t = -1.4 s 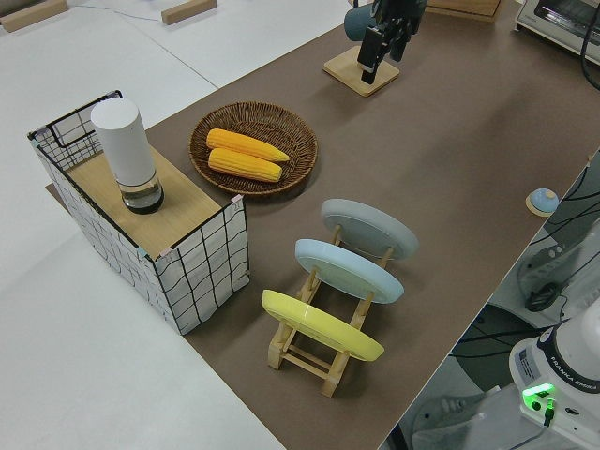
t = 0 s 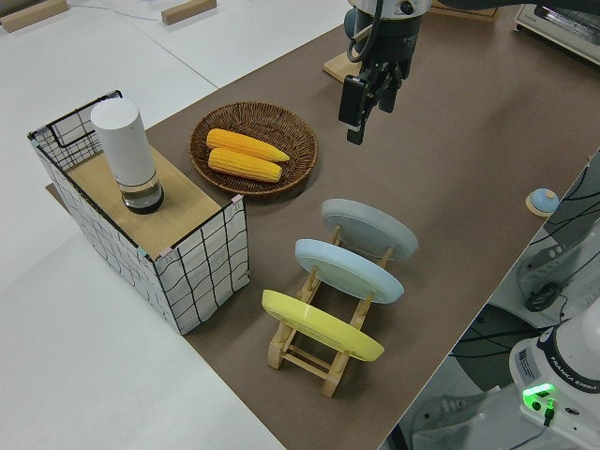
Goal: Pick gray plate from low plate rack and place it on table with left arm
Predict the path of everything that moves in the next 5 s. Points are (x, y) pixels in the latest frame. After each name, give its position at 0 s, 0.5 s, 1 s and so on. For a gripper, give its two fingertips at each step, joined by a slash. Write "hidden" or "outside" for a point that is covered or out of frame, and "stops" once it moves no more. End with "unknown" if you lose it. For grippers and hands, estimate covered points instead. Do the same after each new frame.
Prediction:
gray plate: (369, 233) (369, 233) (369, 233) (369, 233) (369, 233) (370, 231) (371, 226) (387, 197) (406, 163) (423, 137) (437, 124)
black robot gripper: (354, 142)/(385, 110) (356, 175)/(386, 145) (357, 206)/(387, 177) (358, 219)/(384, 193) (358, 231)/(380, 208) (361, 235)/(377, 218) (368, 228)/(374, 220) (385, 196)/(390, 189) (405, 161)/(410, 153) (423, 135)/(428, 128) (436, 124)/(440, 117)

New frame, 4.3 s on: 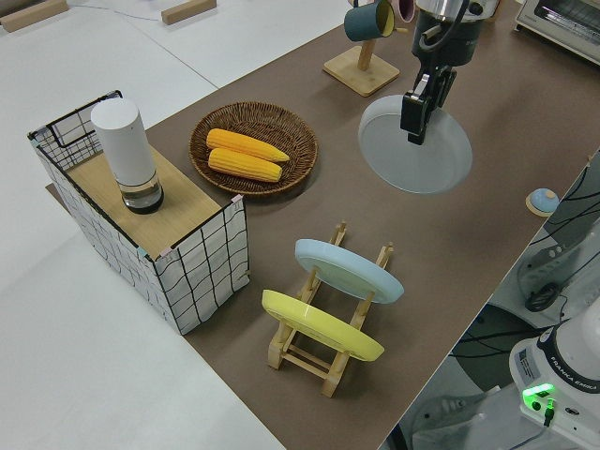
gray plate: (415, 144) (431, 130) (440, 121) (447, 115) hidden hidden hidden hidden hidden hidden hidden
black robot gripper: (415, 142)/(421, 134) (431, 128)/(436, 121) (435, 127)/(439, 121) (434, 133)/(436, 127) (426, 153)/(429, 147) (416, 177)/(419, 170) (407, 199)/(411, 191) (404, 205)/(410, 194) (401, 212)/(408, 198) (399, 208)/(409, 189) (397, 181)/(415, 154)

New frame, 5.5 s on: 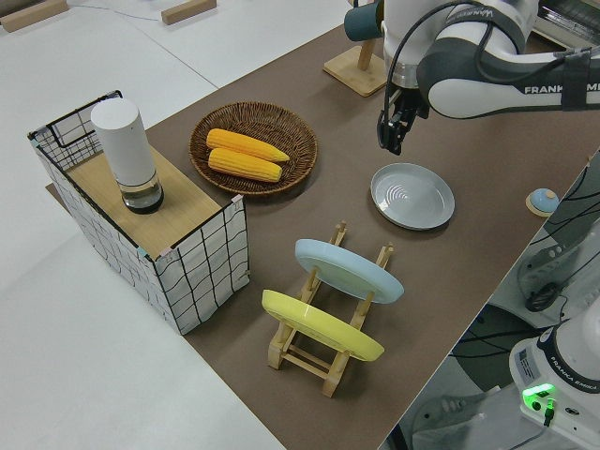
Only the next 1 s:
black robot gripper: (395, 152)/(422, 116) (401, 115)/(429, 87) (405, 93)/(434, 69)

